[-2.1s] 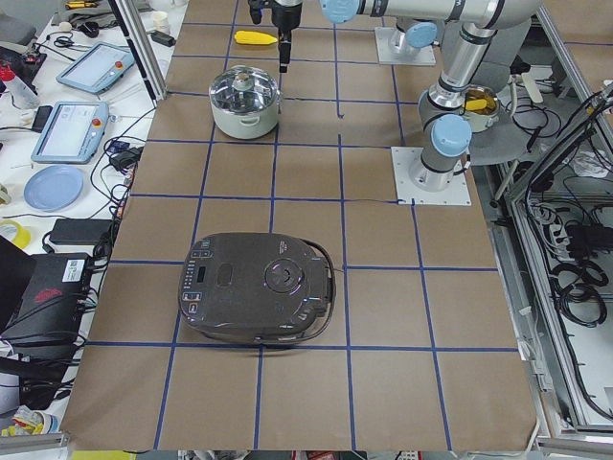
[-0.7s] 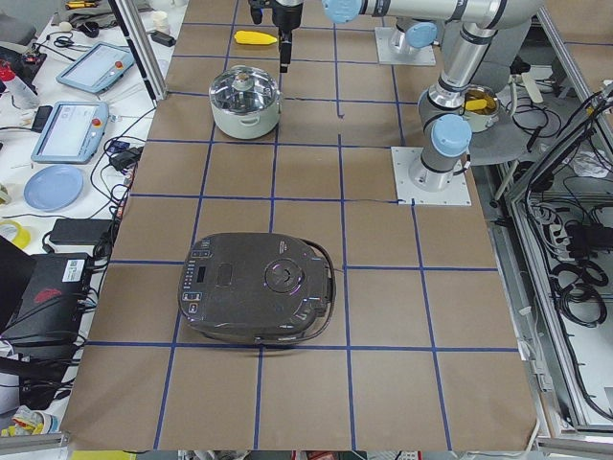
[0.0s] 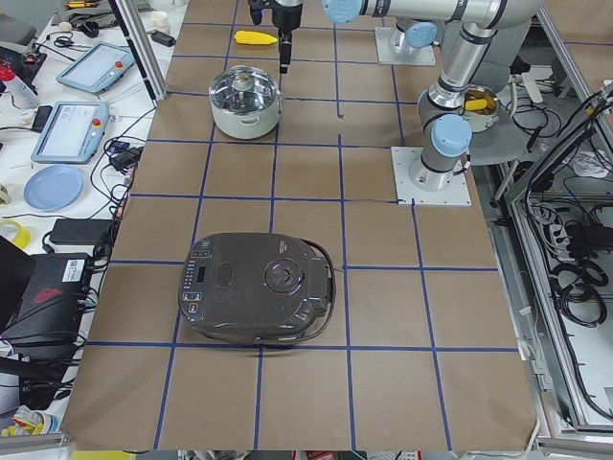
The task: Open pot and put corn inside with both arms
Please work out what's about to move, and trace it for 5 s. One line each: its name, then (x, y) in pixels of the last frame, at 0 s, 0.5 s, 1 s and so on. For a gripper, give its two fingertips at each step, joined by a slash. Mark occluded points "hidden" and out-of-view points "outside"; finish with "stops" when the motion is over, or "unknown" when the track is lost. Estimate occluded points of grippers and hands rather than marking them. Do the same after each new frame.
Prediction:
robot's left gripper: (283, 75)/(282, 57) (283, 75)/(282, 57) (283, 75)/(282, 57) (283, 75)/(282, 57) (283, 75)/(282, 57) (283, 75)/(282, 57) (283, 75)/(282, 57) (283, 75)/(282, 56) (283, 75)/(282, 56) (282, 76)/(280, 57) (262, 82)/(262, 63)
robot's right gripper: outside outside outside outside outside (252, 1)/outside (252, 13)/(254, 2) (250, 30)/(252, 18) (252, 40)/(254, 28) (252, 45)/(255, 34) (255, 48)/(258, 37)

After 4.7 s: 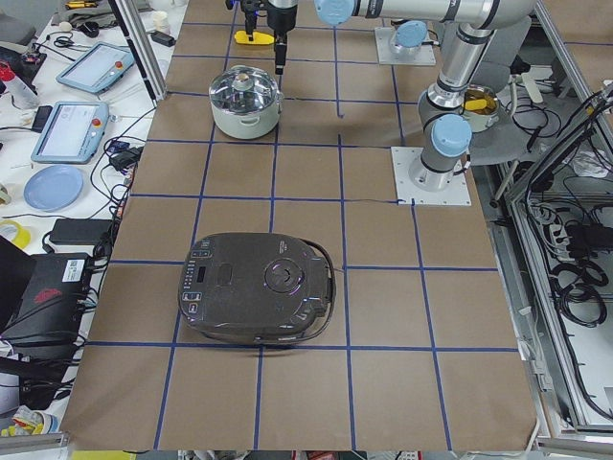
glass pot lid: (243, 89) (243, 89) (243, 89) (243, 89) (242, 88) (241, 86) (233, 113) (236, 145) (251, 180) (257, 193) (258, 194)
yellow corn cob: (255, 38) (255, 38) hidden hidden hidden hidden hidden (252, 39) (246, 62) (246, 78) (245, 89)
robot's left gripper: (278, 77)/(277, 58) (255, 86)/(255, 67) (240, 86)/(240, 68) (240, 90)/(240, 73) (241, 91)/(241, 78) (237, 84)/(237, 75) (222, 103)/(224, 94) (233, 152)/(236, 141) (248, 182)/(252, 172) (255, 191)/(258, 181) (253, 194)/(258, 176)
robot's right gripper: (253, 46)/(256, 35) (255, 48)/(258, 38) (254, 43)/(255, 38) (249, 36)/(250, 32) (247, 33)/(248, 28) (245, 28)/(245, 24) (247, 25)/(248, 21) (254, 49)/(255, 45) (245, 72)/(246, 67) (246, 87)/(248, 82) (246, 94)/(249, 86)

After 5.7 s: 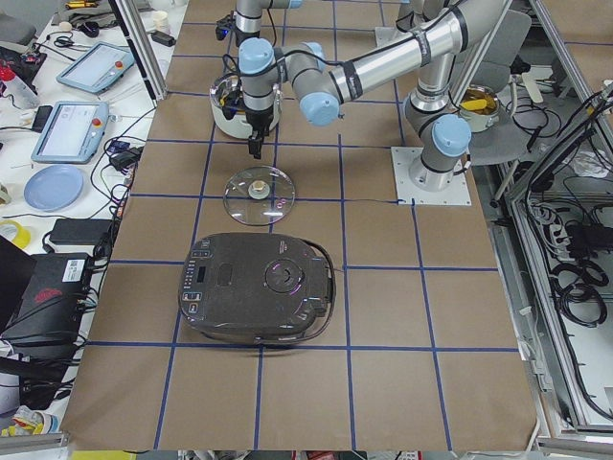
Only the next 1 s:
robot's left gripper: (258, 159)/(266, 138) (260, 108)/(269, 89) (272, 77)/(274, 60)
robot's right gripper: (243, 88)/(249, 75) (247, 40)/(249, 27) outside

